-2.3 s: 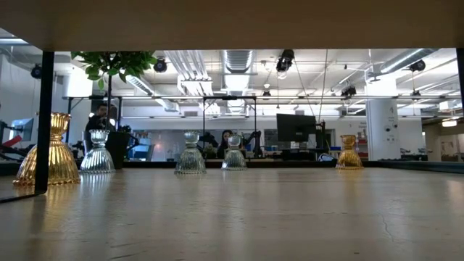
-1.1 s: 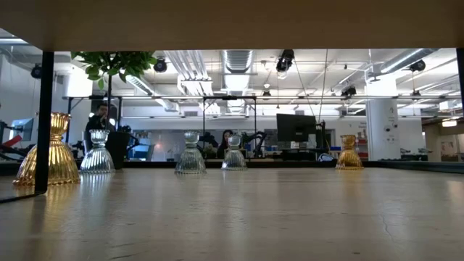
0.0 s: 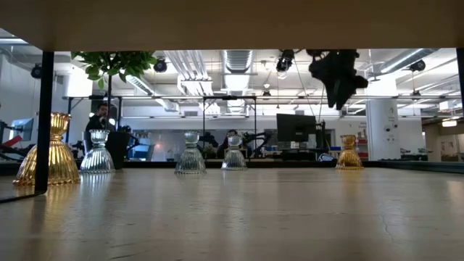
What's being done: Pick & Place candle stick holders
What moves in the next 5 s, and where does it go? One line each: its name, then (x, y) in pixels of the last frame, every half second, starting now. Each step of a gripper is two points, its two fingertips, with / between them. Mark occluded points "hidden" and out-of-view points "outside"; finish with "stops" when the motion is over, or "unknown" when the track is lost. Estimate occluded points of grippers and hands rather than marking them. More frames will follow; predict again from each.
gold ribbed candle holder: (349, 154) (349, 154) (349, 154) (349, 154) (350, 154) (351, 154) (345, 153) (339, 153) (335, 153) stops
black robot gripper: (339, 110)/(331, 107) (344, 117)/(337, 115) (350, 124)/(343, 122) (352, 131)/(347, 129) (351, 136)/(347, 134) (350, 137)/(346, 136) (344, 136)/(342, 134) (338, 134)/(337, 133) (324, 117)/(322, 115) (336, 88)/(335, 83) (342, 109)/(340, 103)

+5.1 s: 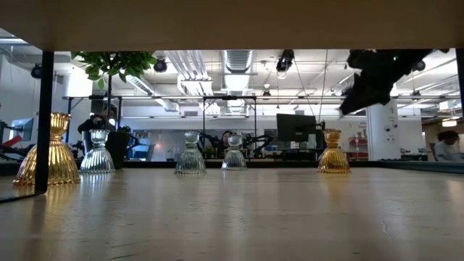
gold ribbed candle holder: (334, 153) (334, 153) (334, 153) (332, 153) (327, 152) (326, 147) (324, 103) hidden hidden hidden hidden
black robot gripper: (342, 115)/(339, 109) (347, 144)/(340, 138) (334, 146)/(332, 141) (324, 148)/(325, 143) (318, 146)/(320, 143) (318, 139)/(320, 136) (320, 91)/(323, 88) outside outside outside outside

